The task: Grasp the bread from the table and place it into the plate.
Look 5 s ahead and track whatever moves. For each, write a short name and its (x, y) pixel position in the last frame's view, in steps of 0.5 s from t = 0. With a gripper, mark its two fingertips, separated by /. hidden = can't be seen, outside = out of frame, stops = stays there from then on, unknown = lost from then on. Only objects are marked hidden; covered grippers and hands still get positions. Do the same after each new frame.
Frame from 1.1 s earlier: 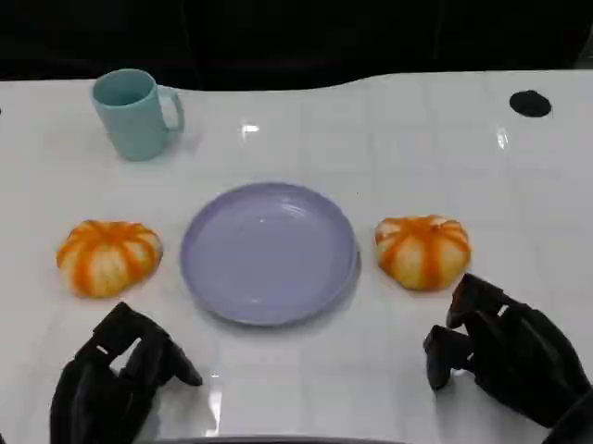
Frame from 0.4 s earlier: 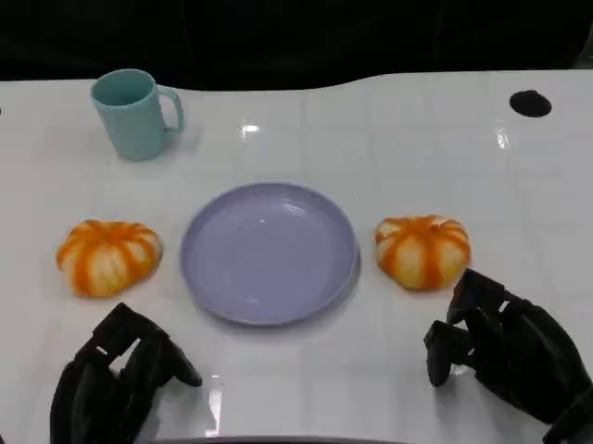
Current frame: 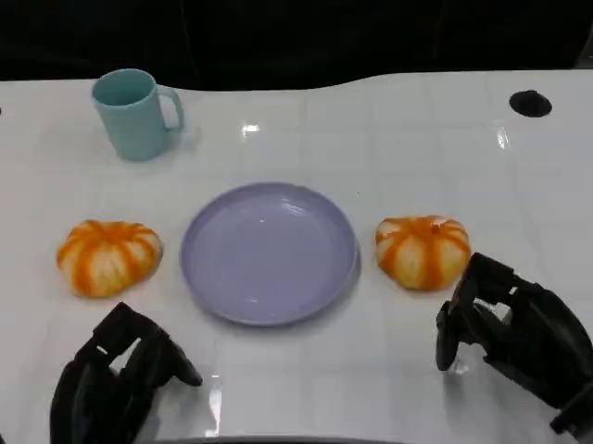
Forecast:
orange striped bread roll: (423, 253) (423, 253) (423, 253) (423, 253) (421, 251) (416, 248) (415, 251) (420, 256) (400, 248) (342, 236) (283, 224)
right gripper: (443, 369)/(451, 319) (461, 342)/(416, 267) (459, 331)/(412, 236) (448, 319)/(398, 227) (443, 315)/(392, 229) (433, 307)/(388, 223) (421, 298)/(388, 230) (423, 291)/(401, 240) (403, 286)/(383, 233) (347, 276)/(325, 220) (291, 266)/(267, 208)

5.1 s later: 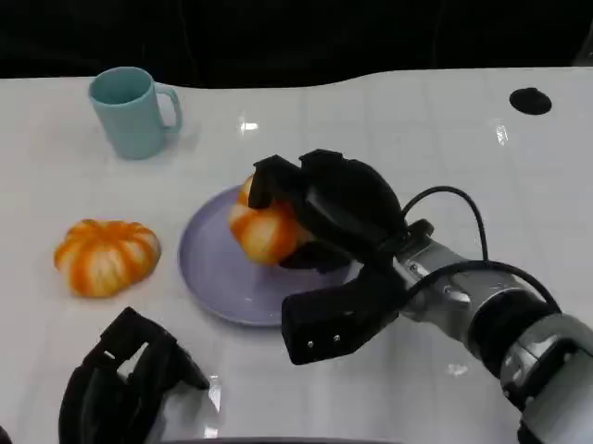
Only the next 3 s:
orange striped bread roll: (271, 221) (273, 224) (247, 260) (256, 272) stops
left gripper: (208, 387)/(170, 353) (210, 388)/(172, 353) (212, 388)/(174, 353) (216, 388)/(178, 354) stops
right gripper: (280, 264)/(255, 205) (284, 264)/(252, 207) (277, 261)/(243, 193) (280, 260)/(244, 183) (317, 274)/(282, 191) (389, 289)/(349, 222) (427, 349)/(429, 292)

